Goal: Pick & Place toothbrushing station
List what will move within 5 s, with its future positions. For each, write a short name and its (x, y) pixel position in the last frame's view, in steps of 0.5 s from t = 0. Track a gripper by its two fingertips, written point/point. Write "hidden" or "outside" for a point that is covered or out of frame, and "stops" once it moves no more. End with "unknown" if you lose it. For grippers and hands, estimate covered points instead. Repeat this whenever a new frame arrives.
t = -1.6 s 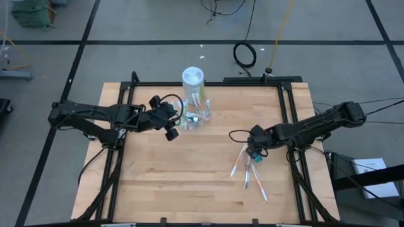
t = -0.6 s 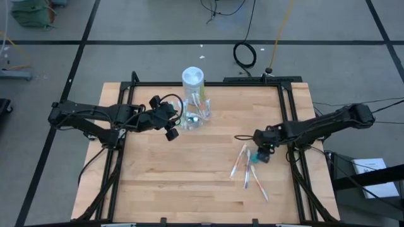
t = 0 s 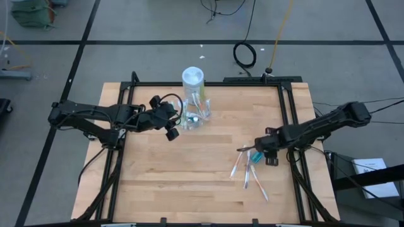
small teal mouthwash bottle: (257, 156) (248, 162) (241, 166) (240, 166) (240, 166) (240, 166) (234, 157) (227, 147) (223, 138) (225, 132) (225, 127)
orange wrapped toothbrush: (238, 161) (233, 162) (229, 163) (229, 161) (228, 161) (226, 160) stops
purple wrapped toothbrush: (247, 169) (240, 173) (234, 177) stops
orange wrapped toothbrush: (259, 183) (258, 187) (256, 190) stops
robot's left gripper: (178, 111)/(181, 116) (178, 111)/(181, 116) (178, 111)/(181, 116) (178, 111)/(181, 116) (178, 111)/(181, 116) (177, 111)/(180, 117) (178, 112)/(181, 118) (192, 129)/(191, 135) (206, 128)/(207, 138) (219, 125)/(222, 133) (219, 120)/(222, 126)
robot's right gripper: (266, 154)/(266, 147) (260, 159)/(260, 152) (247, 158)/(251, 154) (241, 160)/(246, 159) (237, 161)/(242, 160) (237, 159)/(240, 159) (232, 152)/(234, 151) (221, 144)/(221, 140) (219, 138)/(219, 134) (221, 133)/(222, 129) (220, 127)/(221, 123)

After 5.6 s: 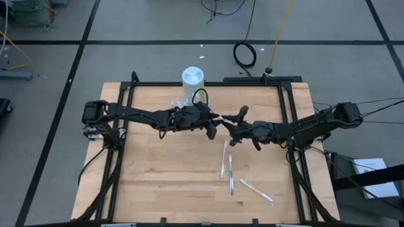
small teal mouthwash bottle: (226, 122) (226, 122) (226, 122) (226, 123) (222, 123) (216, 121) (211, 120) hidden hidden hidden hidden
robot's left gripper: (218, 113)/(221, 118) (215, 109)/(220, 114) (218, 113)/(221, 119) (216, 112)/(218, 122) (223, 118)/(224, 128) (223, 123)/(224, 127) (209, 117)/(210, 120) (193, 118)/(195, 121) (193, 106)/(195, 109) (194, 113)/(196, 115) (192, 113)/(195, 115)
robot's right gripper: (221, 123)/(221, 119) (221, 122)/(222, 118) (222, 122)/(223, 118) (226, 119)/(227, 115) (222, 124)/(223, 120) (221, 127)/(223, 120) (228, 124)/(231, 114) stops

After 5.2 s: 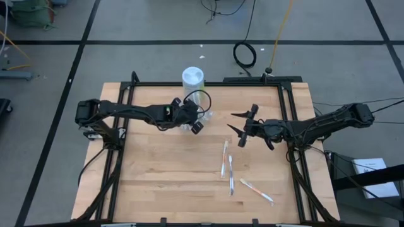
robot's left gripper: (195, 110)/(197, 113) (191, 113)/(194, 115) (189, 113)/(193, 117) (188, 108)/(193, 114) (191, 109)/(193, 112) (195, 98)/(197, 100) (194, 90)/(197, 93) (198, 105)/(200, 109) (190, 115)/(191, 119) stops
robot's right gripper: (228, 123)/(231, 114) (228, 124)/(232, 114) (228, 124)/(232, 114) (228, 124)/(232, 115) (228, 124)/(232, 115) (228, 124)/(232, 115) (226, 133)/(228, 123) (224, 142)/(224, 133) (228, 155)/(231, 149) (226, 166)/(230, 161) (226, 162)/(226, 161)

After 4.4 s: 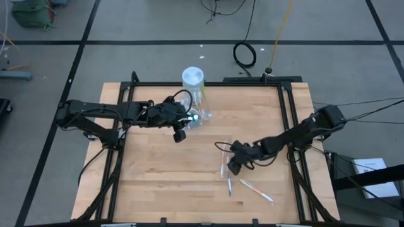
orange wrapped toothbrush: (223, 160) (220, 160) (219, 159) (219, 159) (219, 159) (219, 159) (219, 159) (219, 159) (219, 159) (219, 159) (212, 148)
purple wrapped toothbrush: (229, 176) (227, 175) (225, 167) (213, 116) (207, 108) stops
robot's left gripper: (190, 115)/(191, 120) (190, 115)/(191, 120) (190, 115)/(191, 119) (189, 112)/(191, 117) (189, 111)/(190, 116) (188, 110)/(190, 115) (188, 111)/(190, 115) (190, 115)/(192, 119) (208, 133)/(210, 141) (217, 147)/(221, 152) (216, 143)/(219, 147)
robot's right gripper: (228, 165)/(232, 160) (226, 163)/(227, 161) (221, 155)/(221, 155) (218, 110)/(218, 110) (210, 97)/(210, 97) (209, 102)/(209, 102) (211, 106)/(212, 102) (224, 119)/(228, 111) (238, 145)/(240, 137) (246, 151)/(249, 144) (244, 152)/(246, 144)

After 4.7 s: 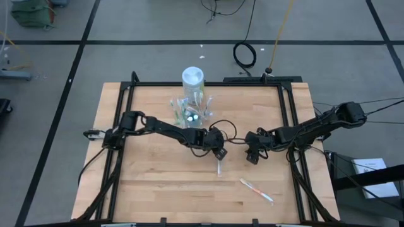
orange wrapped toothbrush: (219, 159) (208, 141) (197, 123) (186, 107) (179, 103) (182, 106) (184, 111) (185, 115) (186, 113) (187, 112) hidden
robot's left gripper: (216, 143)/(221, 147) (215, 146)/(217, 148) (199, 121)/(199, 121) (184, 100)/(185, 100) (175, 94)/(175, 94) (180, 97)/(180, 97) (185, 107)/(185, 107) (187, 110)/(188, 110) (188, 111)/(189, 111) (188, 111)/(192, 114) (190, 106)/(194, 111)
robot's right gripper: (245, 152)/(248, 144) (244, 152)/(246, 144) (242, 152)/(244, 144) (239, 152)/(242, 144) (237, 152)/(239, 144) stops

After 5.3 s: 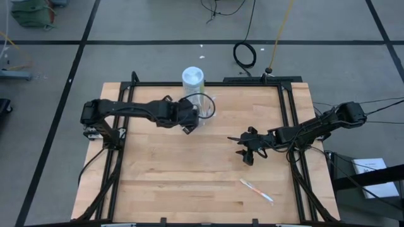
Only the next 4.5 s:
orange wrapped toothbrush: (256, 190) (256, 190) (256, 190) (256, 190) (256, 190) (256, 190) (256, 190) (256, 190) (252, 185) (239, 170)
robot's left gripper: (182, 108)/(186, 114) (163, 119)/(169, 125) (165, 130)/(170, 133) (173, 111)/(179, 114) (176, 109)/(181, 113) (169, 107)/(174, 111) (169, 105)/(174, 109) (169, 105)/(174, 109) (169, 105)/(174, 109) (176, 105)/(181, 109)
robot's right gripper: (236, 152)/(237, 144) (236, 152)/(237, 144) (235, 152)/(236, 144) (235, 152)/(236, 144) (230, 151)/(231, 143) (235, 170)/(233, 163) (250, 189)/(250, 183) (247, 190)/(247, 184) (245, 184)/(245, 184) (228, 165)/(228, 165)

